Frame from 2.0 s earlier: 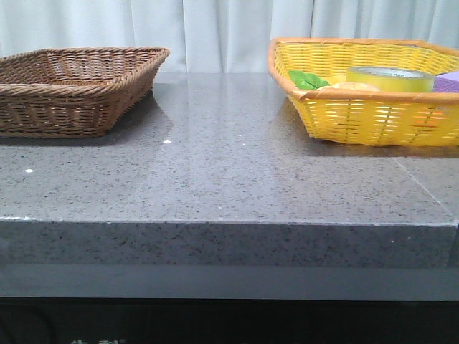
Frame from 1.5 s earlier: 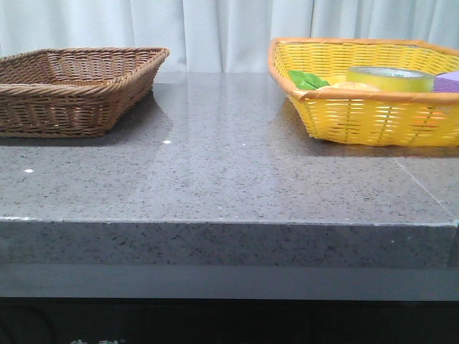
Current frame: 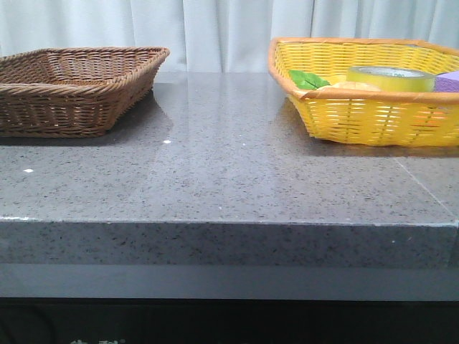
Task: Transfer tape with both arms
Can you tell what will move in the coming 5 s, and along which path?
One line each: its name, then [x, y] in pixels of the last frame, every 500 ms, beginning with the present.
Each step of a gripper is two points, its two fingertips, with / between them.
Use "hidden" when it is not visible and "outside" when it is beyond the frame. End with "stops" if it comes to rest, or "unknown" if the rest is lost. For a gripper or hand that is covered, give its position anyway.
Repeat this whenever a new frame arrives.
yellow tape roll: [391, 86] [391, 86] [391, 86] [391, 86] [392, 86] [395, 81] [396, 54] [397, 37] hidden [195, 121] [193, 147]
robot's right gripper: outside outside outside [356, 22]/[402, 30] [334, 78]/[376, 85] [347, 80]/[362, 83] [352, 54]/[367, 56] outside outside [150, 131]/[170, 127] [134, 91]/[174, 86]

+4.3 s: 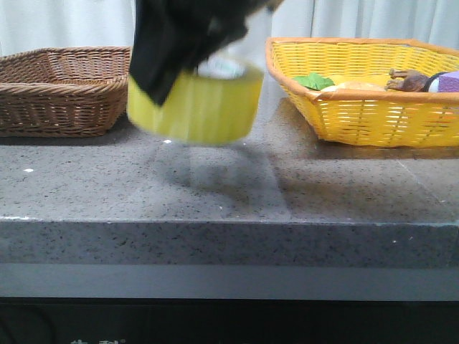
yellow tape roll: [195, 100] [194, 146] [192, 147] [192, 147] [192, 147] [192, 147] [192, 147] [192, 147] [194, 149] [201, 15] [58, 18]
robot's left gripper: outside outside outside outside outside outside outside/[41, 57] [123, 115]/[167, 112] [152, 130]/[168, 129] [155, 12]/[169, 10] [14, 3]/[27, 2]
robot's right gripper: [149, 73]/[171, 72] [148, 136]/[174, 130] outside outside outside stops

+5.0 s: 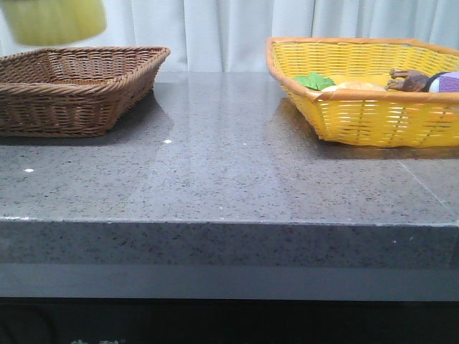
yellow tape roll: [54, 18] [54, 64] [54, 82] stops
robot's left gripper: [13, 6]/[26, 4] [9, 66]/[29, 64] outside outside stops

